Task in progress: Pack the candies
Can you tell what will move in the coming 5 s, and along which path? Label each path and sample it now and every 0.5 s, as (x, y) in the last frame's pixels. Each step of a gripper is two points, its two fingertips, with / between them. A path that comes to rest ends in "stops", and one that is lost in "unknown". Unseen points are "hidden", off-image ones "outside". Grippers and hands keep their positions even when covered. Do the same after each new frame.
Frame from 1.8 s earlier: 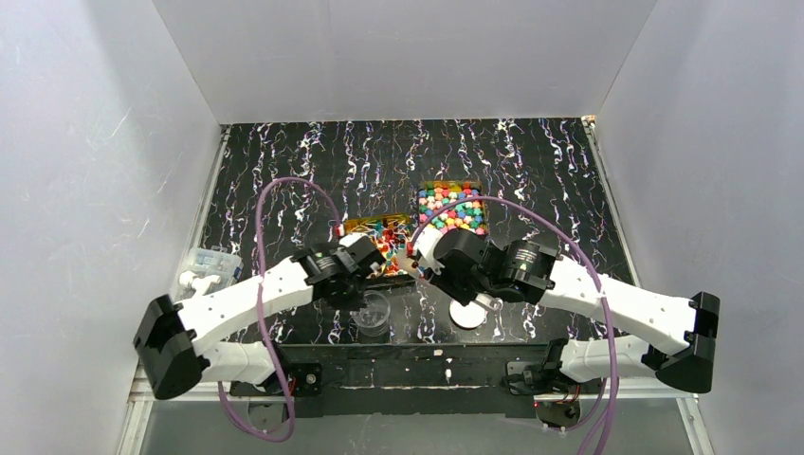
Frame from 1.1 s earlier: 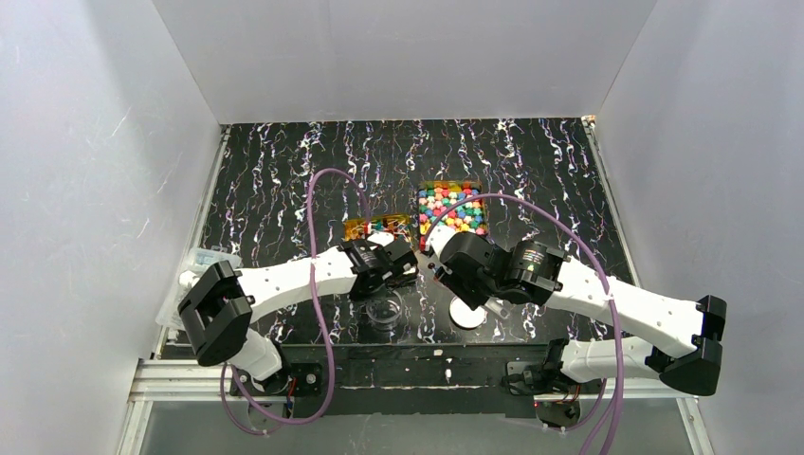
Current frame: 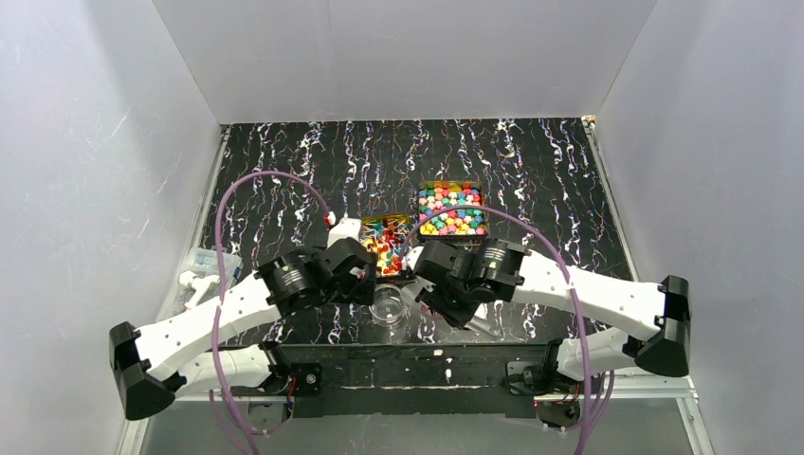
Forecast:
clear plastic scoop: (445, 308) (435, 316) (425, 319) (420, 321) (422, 323) (425, 325) (427, 321) (428, 318) (428, 303) (430, 292) (434, 290)
robot's left gripper: (339, 285)/(371, 290) (319, 287)/(355, 292) (318, 289)/(353, 296) (321, 291)/(356, 299) (327, 292)/(361, 301) (342, 294)/(376, 300) (351, 302)/(382, 306) (365, 296)/(395, 300) (346, 274)/(381, 275) (337, 261)/(371, 257) (342, 262)/(362, 259)
robot's right gripper: (450, 323)/(457, 313) (437, 332)/(443, 321) (430, 334)/(437, 324) (427, 335)/(435, 325) (434, 335)/(442, 325) (430, 340)/(435, 328) (428, 336)/(432, 323) (439, 327)/(444, 313) (435, 309)/(442, 297) (438, 296)/(446, 285) (443, 299)/(451, 287)

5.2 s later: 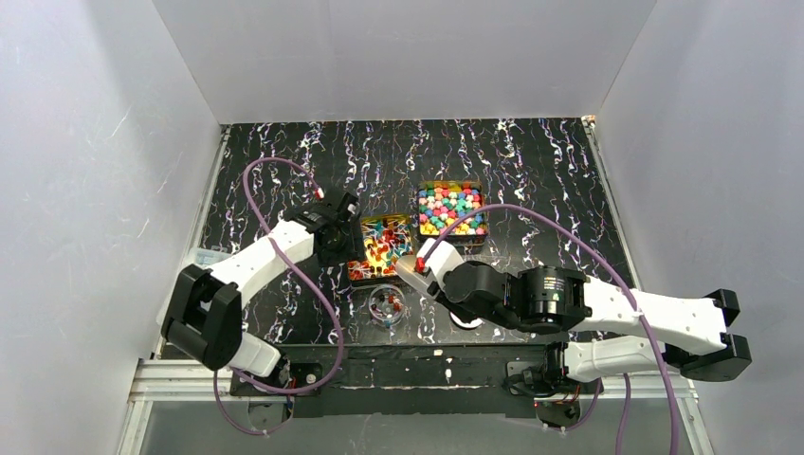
gold tin of lollipops: (379, 249) (379, 249) (378, 247) (378, 234) (372, 232) (375, 248) stops
clear plastic scoop: (435, 290) (438, 293) (438, 293) (439, 292) (440, 292) (437, 293) (437, 294) (435, 272) (430, 254) (409, 254) (394, 253)
robot's left gripper: (342, 262)/(362, 260) (342, 257)/(352, 255) (350, 256)/(351, 256) (348, 255)/(348, 255) (355, 239)/(355, 239) (345, 250)/(345, 250) (348, 257)/(348, 257) (351, 250)/(354, 249) (336, 241)/(348, 239) (324, 255)/(345, 255) (300, 269)/(334, 273)
robot's right gripper: (443, 299)/(451, 287) (448, 304)/(455, 292) (447, 305)/(455, 294) (446, 306)/(454, 295) (448, 305)/(456, 294) (447, 305)/(455, 294) (446, 306)/(454, 295) (445, 300)/(453, 289) (437, 277)/(445, 266) (431, 268)/(438, 257) (424, 270)/(430, 259)

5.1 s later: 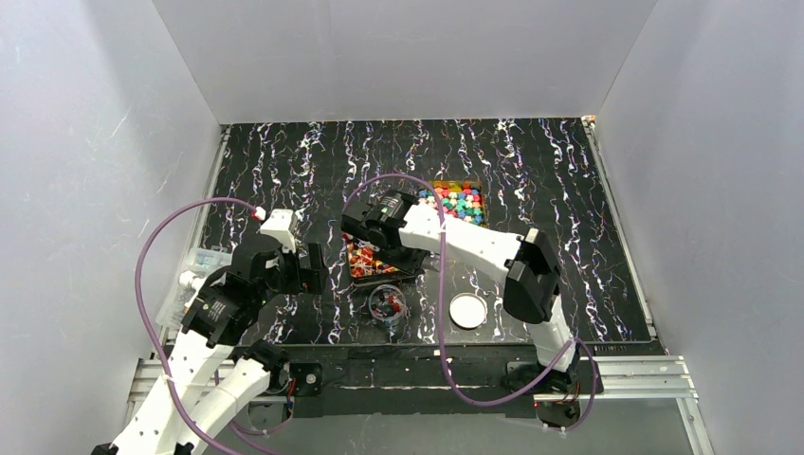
clear plastic scoop: (392, 253) (388, 252) (383, 252) (382, 249) (384, 247) (386, 245) (393, 246) (401, 256) (415, 283) (424, 307) (422, 315)
robot's right gripper: (422, 271)/(427, 260) (411, 269)/(416, 259) (395, 267)/(400, 257) (384, 256)/(390, 247) (384, 251)/(390, 243) (387, 251)/(393, 243) (393, 248)/(399, 239) (404, 261)/(410, 251) (420, 298)/(426, 287) (429, 320)/(436, 309) (430, 327)/(437, 316)

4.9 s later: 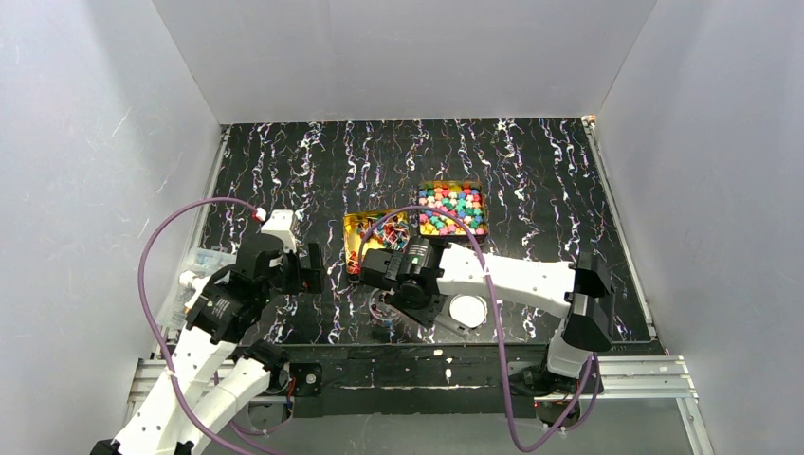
clear plastic scoop: (422, 314) (421, 319) (419, 323) (416, 321) (408, 316) (410, 314) (414, 312) (418, 309) (417, 302) (418, 293) (431, 270)
robot's left gripper: (288, 269)/(326, 272) (288, 269)/(325, 272) (288, 270)/(325, 273) (287, 270)/(325, 273) (288, 270)/(325, 273) (290, 270)/(327, 274) (311, 276)/(344, 282) (335, 276)/(363, 281) (342, 280)/(370, 282) (351, 274)/(378, 274) (354, 258)/(383, 257)
robot's right gripper: (429, 324)/(436, 313) (429, 329)/(436, 318) (427, 336)/(435, 326) (422, 335)/(431, 326) (418, 331)/(428, 324) (427, 332)/(436, 325) (435, 329)/(442, 320) (424, 323)/(430, 311) (421, 312)/(425, 299) (436, 302)/(441, 288) (434, 285)/(441, 273)

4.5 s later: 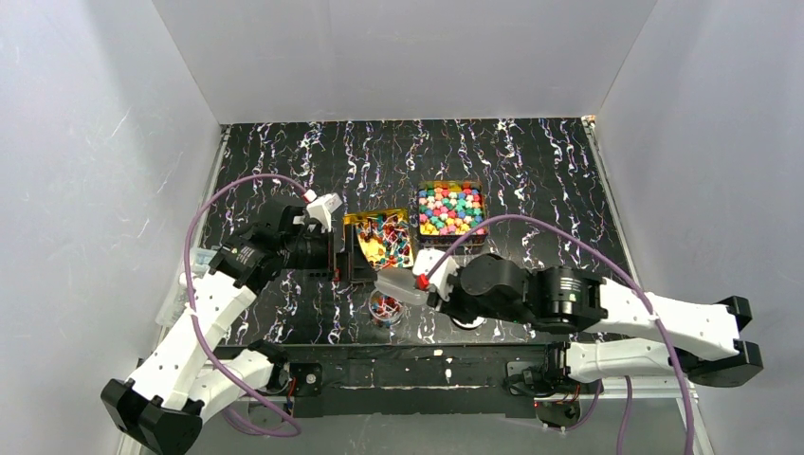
clear plastic scoop: (418, 293) (433, 268) (447, 244) (443, 238) (433, 248) (425, 258) (434, 248) (452, 228) (463, 214) (455, 215) (450, 215)
robot's left gripper: (349, 277)/(376, 277) (355, 263)/(384, 262) (332, 245)/(366, 246) (328, 260)/(361, 263) (355, 258)/(383, 257) (362, 258)/(388, 256) (364, 256)/(390, 255) (351, 240)/(381, 240) (325, 255)/(358, 259) (323, 267)/(356, 272) (323, 269)/(356, 275)
robot's right gripper: (432, 303)/(437, 289) (434, 288)/(440, 275) (451, 246)/(460, 236) (442, 248)/(449, 237) (431, 270)/(435, 258) (429, 271)/(433, 258) (430, 271)/(434, 258) (434, 264)/(439, 252) (456, 228)/(463, 218) (484, 224)/(491, 214) (483, 226)/(489, 216)

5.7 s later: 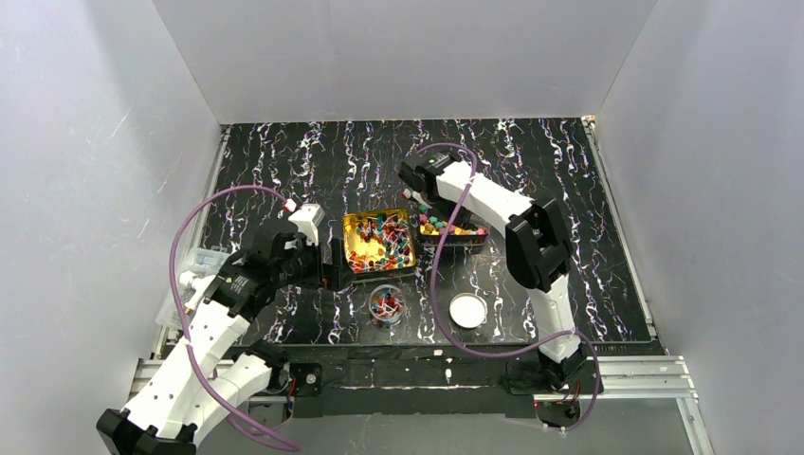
clear plastic scoop: (447, 214) (449, 211) (452, 211) (452, 212) (453, 210) (455, 207) (454, 212) (441, 248) (428, 293) (425, 306) (422, 317)
robot's left gripper: (323, 269)/(355, 275) (321, 269)/(354, 275) (321, 270)/(354, 275) (319, 270)/(353, 275) (316, 269)/(351, 274) (315, 268)/(349, 273) (313, 266)/(348, 271) (305, 262)/(341, 266) (299, 261)/(336, 265) stops
robot's right gripper: (476, 227)/(481, 217) (460, 222)/(466, 214) (455, 219)/(461, 212) (453, 219)/(460, 211) (456, 222)/(463, 216) (458, 210)/(465, 203) (452, 222)/(459, 213) (443, 266)/(450, 256) (430, 309)/(436, 298) (433, 325)/(439, 314) (431, 330)/(438, 320)

